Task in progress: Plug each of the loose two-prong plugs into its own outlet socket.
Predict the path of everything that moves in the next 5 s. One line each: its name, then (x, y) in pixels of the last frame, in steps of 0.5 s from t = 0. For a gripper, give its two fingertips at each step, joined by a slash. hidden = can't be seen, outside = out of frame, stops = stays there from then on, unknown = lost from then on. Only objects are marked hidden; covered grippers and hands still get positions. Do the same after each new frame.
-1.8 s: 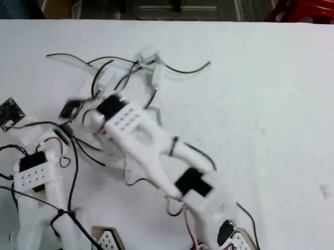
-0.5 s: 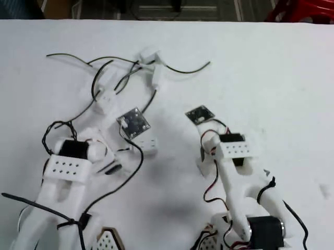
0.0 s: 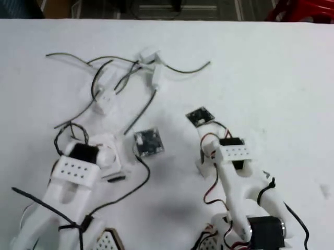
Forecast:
white two-prong plug with black wire: (118, 171) (118, 171) (118, 171) (118, 171) (118, 171) (120, 172) (121, 176) (123, 180) (124, 184) stops
left gripper: (116, 159)/(120, 176) (115, 161)/(116, 179) (114, 162)/(115, 180) (114, 162)/(115, 181) (116, 162)/(115, 180) (119, 164)/(118, 179) (121, 169)/(119, 184) (123, 173)/(120, 188) (124, 178)/(121, 192) (125, 180)/(123, 194) (126, 179)/(124, 192)

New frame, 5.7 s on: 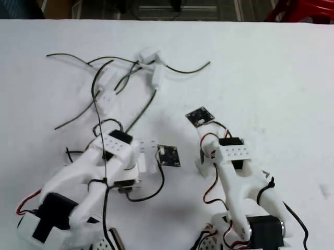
white two-prong plug with black wire: (128, 183) (130, 182) (131, 182) (131, 182) (140, 138) (137, 129) (124, 124) (105, 126) (90, 128) (86, 136) (85, 142)
left gripper: (126, 177)/(127, 191) (129, 177)/(130, 190) (129, 177)/(131, 190) (130, 171)/(134, 183) (133, 146)/(144, 155) (130, 124)/(146, 129) (115, 122)/(134, 125) (96, 125)/(116, 126) (81, 127)/(102, 126) (76, 135)/(98, 134) (75, 140)/(97, 139)
right gripper: (207, 167)/(210, 165) (207, 167)/(210, 165) (207, 167)/(210, 165) (209, 167)/(212, 165) (210, 167)/(213, 165) (210, 167)/(213, 165) (208, 167)/(211, 165) (203, 160)/(206, 158) (195, 144)/(198, 142) (190, 137)/(193, 135) (190, 137)/(193, 135)

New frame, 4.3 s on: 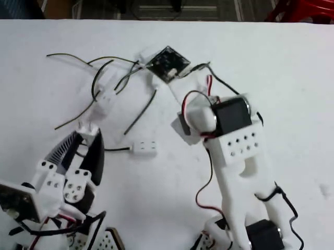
white two-prong plug with black wire: (87, 133) (85, 141) (90, 133) (104, 99) (92, 111) (84, 115) (76, 119) hidden hidden hidden hidden
left gripper: (77, 132)/(99, 130) (75, 140)/(97, 139) (80, 132)/(101, 131) (96, 101)/(116, 99) (83, 115)/(105, 112) (75, 119)/(98, 115) (67, 124)/(91, 118) (98, 122)/(121, 120) (139, 118)/(159, 121) (140, 119)/(160, 121) (144, 118)/(165, 123)
right gripper: (189, 136)/(193, 134) (190, 137)/(193, 135) (190, 135)/(193, 133) (187, 126)/(190, 124) (184, 118)/(187, 115) (176, 114)/(180, 110) (169, 109)/(173, 106) (144, 118)/(148, 113) (115, 129)/(118, 124) (133, 92)/(137, 88) (149, 78)/(153, 74)

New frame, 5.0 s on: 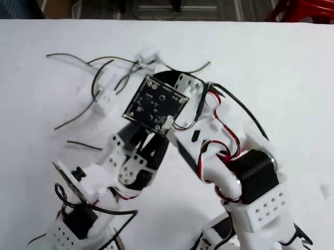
white two-prong plug with black wire: hidden (146, 119) hidden hidden hidden (145, 119) (145, 125) (154, 132) (153, 135) (142, 149) (134, 167)
left gripper: (144, 118)/(165, 123) (139, 120)/(159, 121) (138, 119)/(157, 121) (141, 118)/(160, 124) (144, 118)/(163, 128) (138, 120)/(160, 130) (145, 114)/(159, 123) (156, 117)/(165, 129) (155, 121)/(165, 130) (145, 138)/(155, 146) (137, 161)/(146, 171)
right gripper: (149, 78)/(153, 74) (158, 72)/(162, 68) (141, 68)/(146, 64) (143, 69)/(147, 65) (147, 75)/(150, 71) (153, 81)/(157, 76) (156, 84)/(160, 79) (157, 84)/(161, 80) (157, 85)/(161, 80) (164, 93)/(168, 88) (177, 103)/(181, 99)

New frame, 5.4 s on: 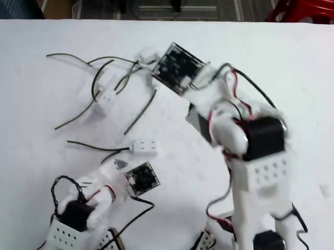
white two-prong plug with black wire: hidden (142, 170) (152, 176) (156, 180) hidden hidden hidden hidden hidden hidden hidden
left gripper: (137, 164)/(145, 177) (135, 160)/(144, 175) (140, 162)/(149, 179) (146, 169)/(153, 188) (152, 175)/(159, 194) (158, 180)/(167, 196) (159, 179)/(168, 194) (160, 184)/(167, 197) (162, 189)/(168, 201) (166, 184)/(172, 194) (170, 173)/(177, 182)
right gripper: (191, 104)/(195, 101) (192, 109)/(196, 107) (197, 117)/(201, 114) (195, 121)/(198, 118) (192, 122)/(196, 119) (192, 122)/(196, 119) (192, 122)/(196, 119) (192, 122)/(196, 119) (192, 122)/(196, 119) (194, 120)/(198, 117) (198, 116)/(202, 113)

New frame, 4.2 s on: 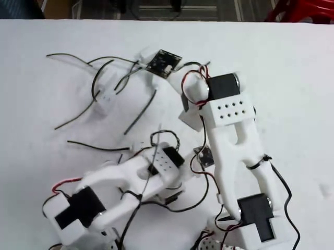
white two-prong plug with black wire: hidden hidden hidden hidden (176, 128) (160, 114) (148, 118) (147, 118) (147, 118) hidden hidden
left gripper: (163, 191)/(169, 202) (168, 180)/(174, 189) (172, 168)/(179, 176) (176, 156)/(184, 164) (170, 123)/(183, 130) (154, 111)/(168, 114) (142, 114)/(158, 115) (141, 114)/(157, 116) (142, 115)/(157, 117) (145, 120)/(159, 123) (145, 121)/(159, 125)
right gripper: (192, 122)/(196, 119) (196, 118)/(200, 115) (200, 114)/(204, 112) (204, 110)/(208, 108) (211, 110)/(215, 108) (206, 105)/(210, 103) (188, 99)/(192, 96) (150, 108)/(153, 105) (141, 114)/(145, 111) (144, 131)/(147, 128) (148, 123)/(152, 120)

